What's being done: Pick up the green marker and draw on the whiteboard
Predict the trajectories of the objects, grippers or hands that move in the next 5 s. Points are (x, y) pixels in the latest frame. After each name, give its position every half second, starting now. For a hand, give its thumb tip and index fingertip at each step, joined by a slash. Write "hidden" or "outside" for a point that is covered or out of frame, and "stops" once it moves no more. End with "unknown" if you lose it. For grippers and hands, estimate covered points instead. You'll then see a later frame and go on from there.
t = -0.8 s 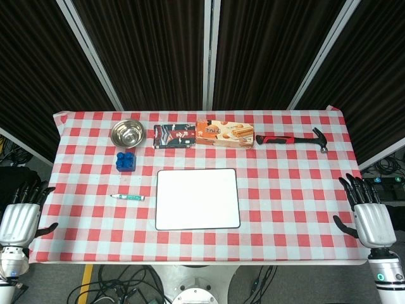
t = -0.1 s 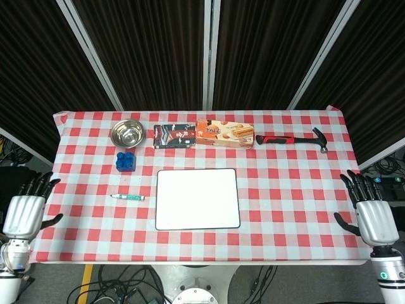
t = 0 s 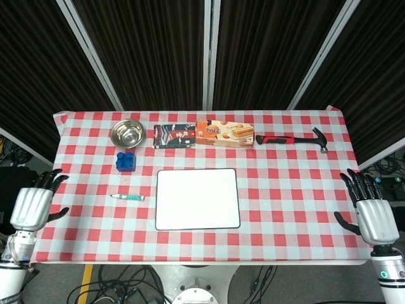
green marker: (128, 197) (128, 197) (128, 197) (128, 197) (128, 197) (133, 196) (156, 194) (177, 191) (180, 192) (197, 189) (188, 187)
left robot hand: (68, 208)/(68, 177) (109, 196)/(115, 177) (135, 199)/(140, 183) (136, 200)/(142, 186) (138, 201)/(143, 189) (143, 199)/(148, 191) (164, 196)/(166, 187) (186, 193)/(188, 186) (189, 194)/(191, 186) (206, 192)/(208, 184) (197, 189)/(198, 181)
right robot hand: (335, 212)/(340, 174) (337, 211)/(343, 172) (338, 211)/(344, 172) (341, 211)/(346, 172) (343, 210)/(349, 171) (343, 211)/(349, 172) (342, 212)/(348, 173) (340, 213)/(345, 174) (340, 213)/(346, 175) (348, 215)/(355, 175) (346, 215)/(352, 175)

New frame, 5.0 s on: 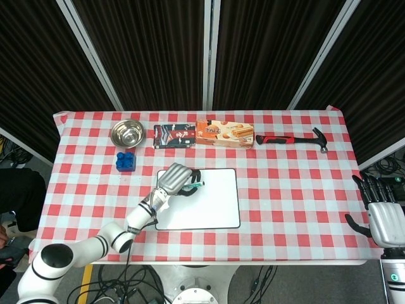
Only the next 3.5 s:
green marker: (188, 187) (185, 193) (182, 194) (185, 192) (188, 190) (193, 192) (203, 188) (169, 183)
left robot hand: (197, 189)/(198, 181) (194, 195)/(194, 187) (190, 197)/(191, 189) (193, 193)/(194, 186) (196, 191)/(197, 184) (201, 193)/(202, 186) (211, 189)/(212, 182) (177, 186)/(178, 178)

